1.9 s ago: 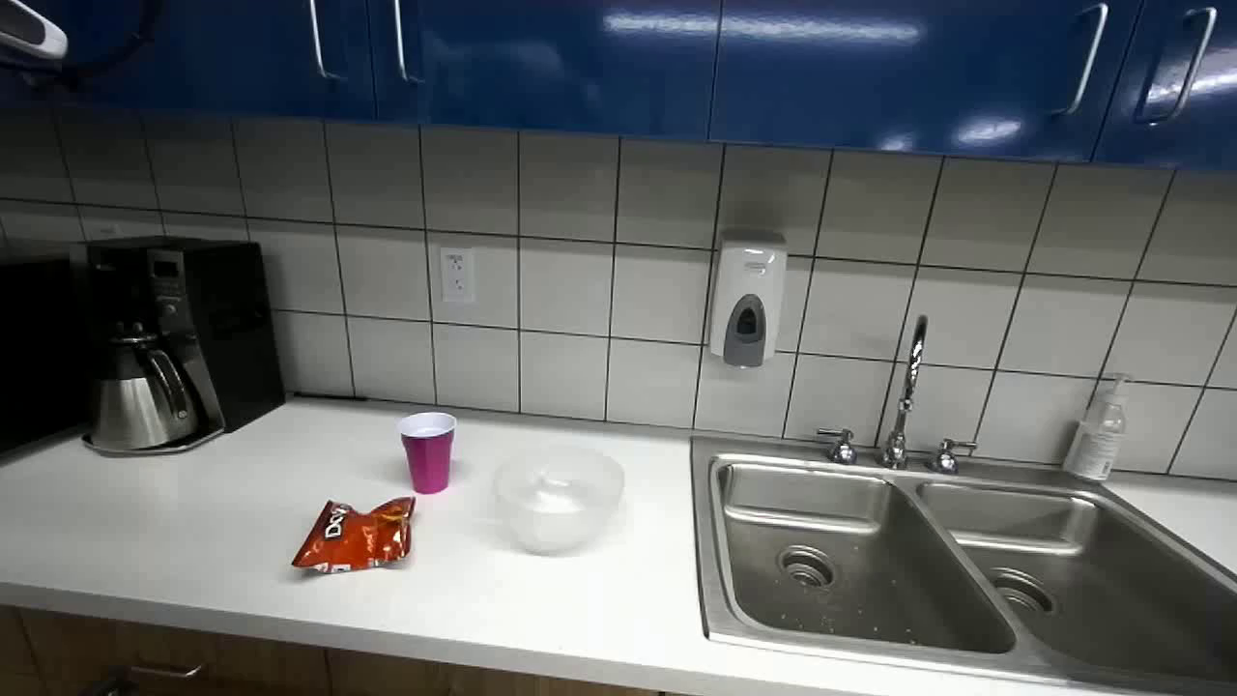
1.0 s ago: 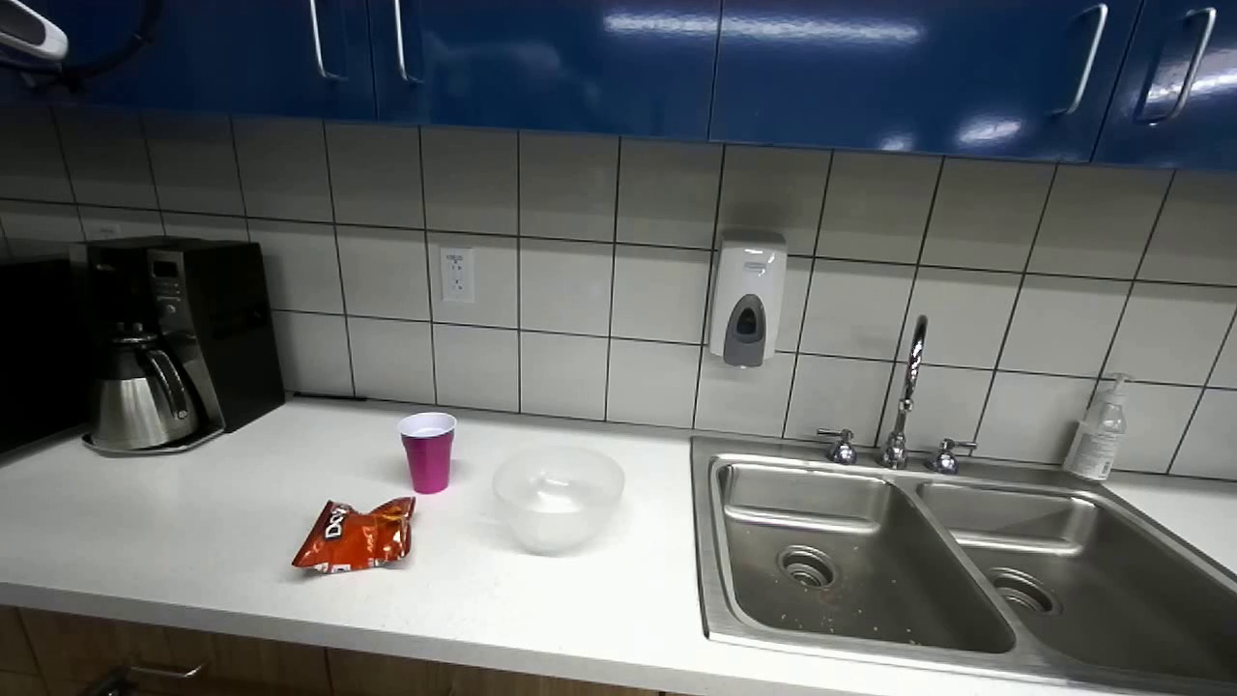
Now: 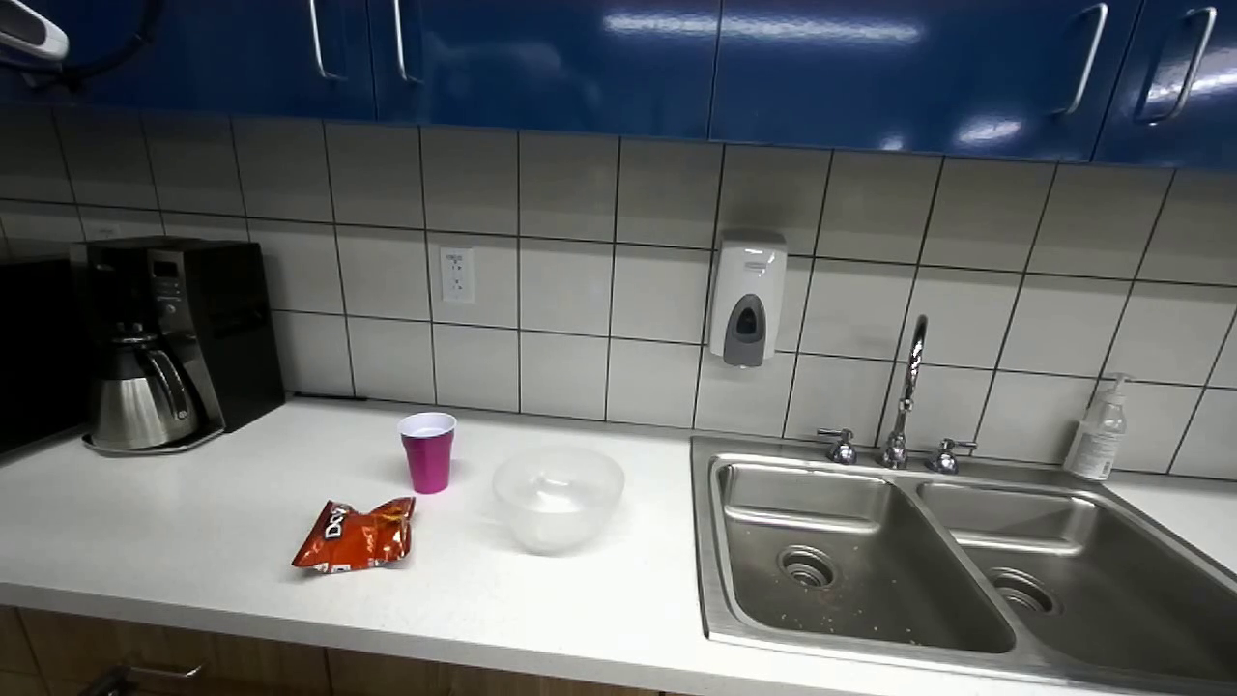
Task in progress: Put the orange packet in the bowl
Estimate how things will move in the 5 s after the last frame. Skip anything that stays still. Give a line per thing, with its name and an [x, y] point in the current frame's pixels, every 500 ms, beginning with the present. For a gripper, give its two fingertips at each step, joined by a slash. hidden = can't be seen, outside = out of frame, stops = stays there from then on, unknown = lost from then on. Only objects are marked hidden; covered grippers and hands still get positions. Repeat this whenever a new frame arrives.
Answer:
gripper: outside outside outside outside [115, 344]/[26, 313] [163, 385]/[87, 355] [183, 424]/[117, 395] [204, 454]/[154, 422] [241, 492]/[204, 459] [282, 512]/[252, 480] [323, 519]/[298, 488]

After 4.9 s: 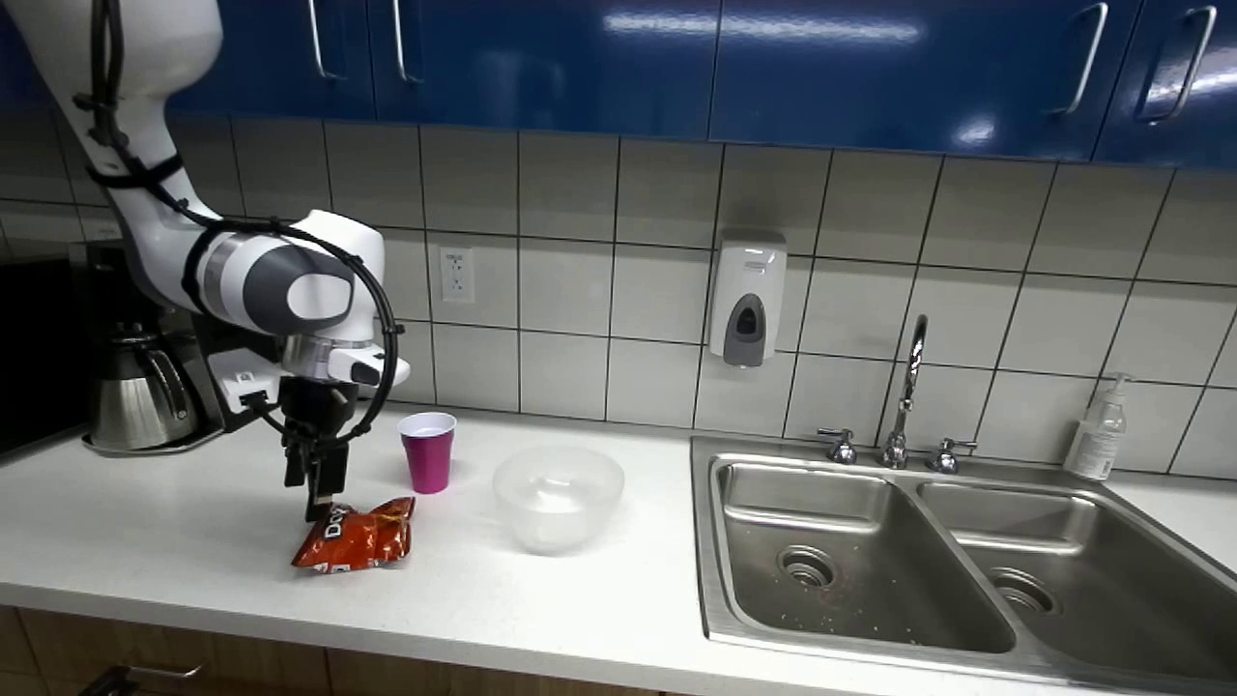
orange Doritos packet: [356, 537] [356, 537] [356, 537] [356, 537] [355, 540] [353, 537] [353, 493] [356, 451] [391, 450] [434, 455] [492, 460]
gripper: [318, 518]/[293, 487] [346, 522]/[325, 491] [358, 531]/[340, 501] [369, 537]/[354, 509] [367, 536]/[361, 524] [364, 529]/[364, 529] [360, 478]/[360, 478] [361, 435]/[361, 434] [395, 434]/[395, 434] [439, 439]/[439, 439] [494, 445]/[494, 444]

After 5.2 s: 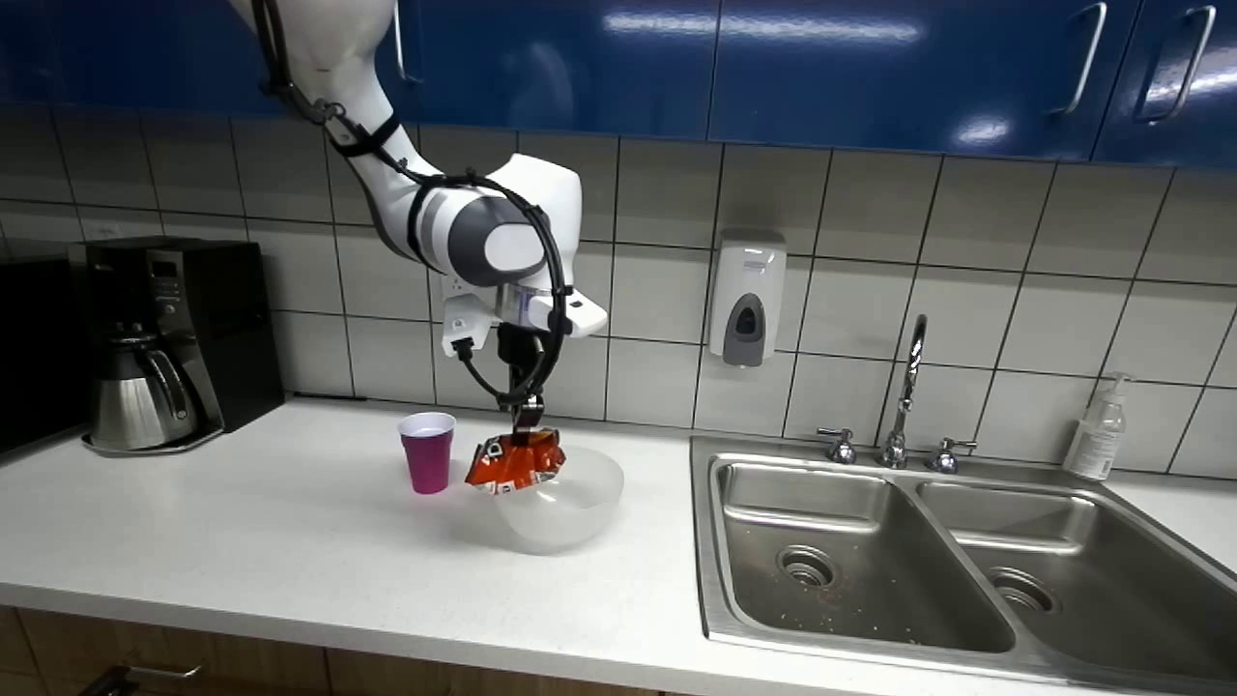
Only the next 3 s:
orange Doritos packet: [516, 462] [551, 473] [560, 489] [557, 505] stops
gripper: [520, 446]/[520, 445] [556, 458]/[556, 458] [564, 476]/[564, 476] [565, 482]/[560, 471] [541, 452]/[521, 426] [471, 429]/[434, 400] [389, 411]/[330, 383]

